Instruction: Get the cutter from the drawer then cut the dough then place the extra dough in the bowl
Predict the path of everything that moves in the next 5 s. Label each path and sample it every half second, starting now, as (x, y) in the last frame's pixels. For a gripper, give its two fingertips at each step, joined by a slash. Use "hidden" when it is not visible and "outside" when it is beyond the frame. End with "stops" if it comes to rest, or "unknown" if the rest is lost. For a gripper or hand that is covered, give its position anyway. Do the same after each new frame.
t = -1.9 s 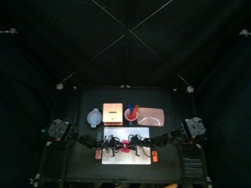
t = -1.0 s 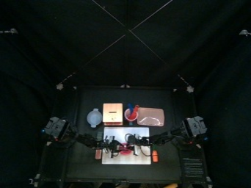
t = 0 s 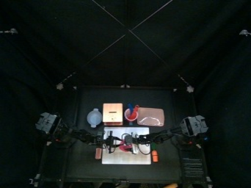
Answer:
small round dough cutter: (125, 145) (125, 145) (125, 145) (125, 145) (125, 145) (125, 145) (125, 145) (125, 145) (128, 143) (138, 143) (140, 143)
right gripper: (124, 143)/(125, 150) (124, 143)/(126, 150) (125, 143)/(126, 150) (125, 143)/(127, 149) (124, 143)/(126, 149) (124, 143)/(126, 148) (124, 143)/(125, 147) (124, 143)/(126, 146) (127, 142)/(128, 145) (137, 141)/(138, 144) (138, 141)/(139, 145)

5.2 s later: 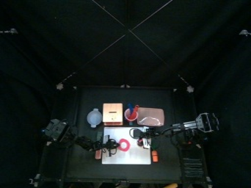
pink dough: (124, 145) (124, 145) (124, 145) (124, 145) (124, 145) (124, 145) (124, 145) (124, 143) (121, 134) (112, 124) (100, 117)
left gripper: (120, 146)/(120, 144) (121, 145)/(121, 143) (120, 149)/(122, 142) (119, 148)/(121, 141) (120, 147)/(121, 143) (120, 145)/(120, 144) (120, 145)/(120, 144) (120, 143)/(120, 142) (118, 135)/(118, 133) (109, 124)/(109, 122) (96, 117)/(96, 115)

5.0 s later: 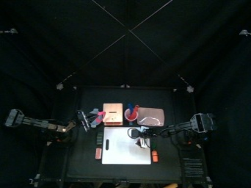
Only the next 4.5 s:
pink dough: (100, 117) (98, 117) (94, 116) stops
left gripper: (96, 117)/(96, 115) (96, 117)/(95, 116) (93, 116)/(92, 115) (93, 117)/(92, 115) (94, 118)/(90, 113) (94, 117)/(90, 114) (95, 117)/(92, 115) (96, 117)/(93, 114) (98, 117)/(96, 115) (99, 117)/(98, 116)
right gripper: (135, 143)/(135, 144) (135, 143)/(135, 144) (136, 143)/(136, 144) (136, 143)/(136, 144) (135, 143)/(135, 144) (135, 143)/(135, 144) (135, 143)/(135, 144) (135, 143)/(135, 144) (130, 142)/(130, 143) (125, 140)/(125, 141)

